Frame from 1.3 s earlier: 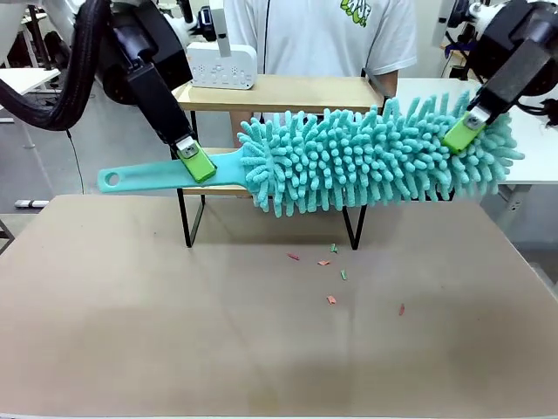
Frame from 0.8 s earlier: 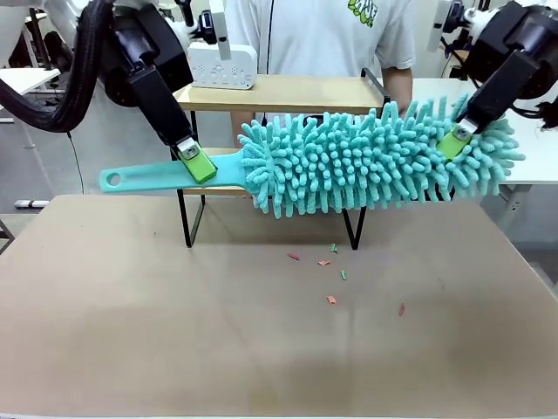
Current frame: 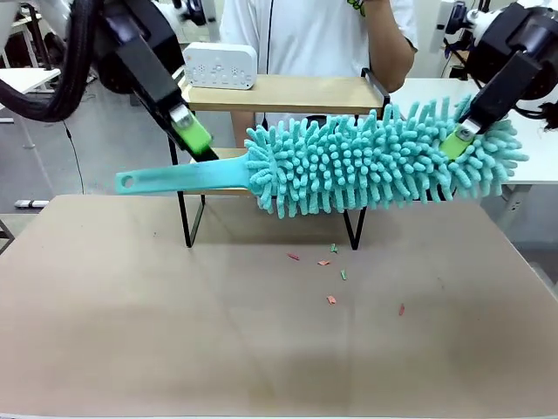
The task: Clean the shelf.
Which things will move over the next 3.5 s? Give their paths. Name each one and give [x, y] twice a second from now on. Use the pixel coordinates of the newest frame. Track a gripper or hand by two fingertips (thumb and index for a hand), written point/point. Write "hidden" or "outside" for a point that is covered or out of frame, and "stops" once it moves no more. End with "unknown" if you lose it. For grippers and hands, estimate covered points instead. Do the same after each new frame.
teal microfiber duster: [344, 161] [384, 131] [510, 16] [521, 75] [506, 122] [486, 136] [464, 125] [398, 63]
hand on the right: outside outside [357, 134]/[359, 147] [391, 135]/[383, 147] [417, 130]/[404, 143] [423, 122]/[412, 133] [414, 110]/[405, 123] [376, 79]/[368, 87]
robot's left gripper: [201, 145]/[213, 166] [88, 28]/[105, 73] [11, 8]/[25, 62] [22, 10]/[35, 62] [19, 9]/[31, 62] [19, 9]/[31, 62] [19, 9]/[31, 62] [50, 32]/[62, 85]
robot's right gripper: [435, 165]/[439, 158] [481, 139]/[488, 131] outside outside [509, 154]/[509, 145] [495, 160]/[494, 152] [493, 158]/[493, 134] [476, 148]/[485, 96]

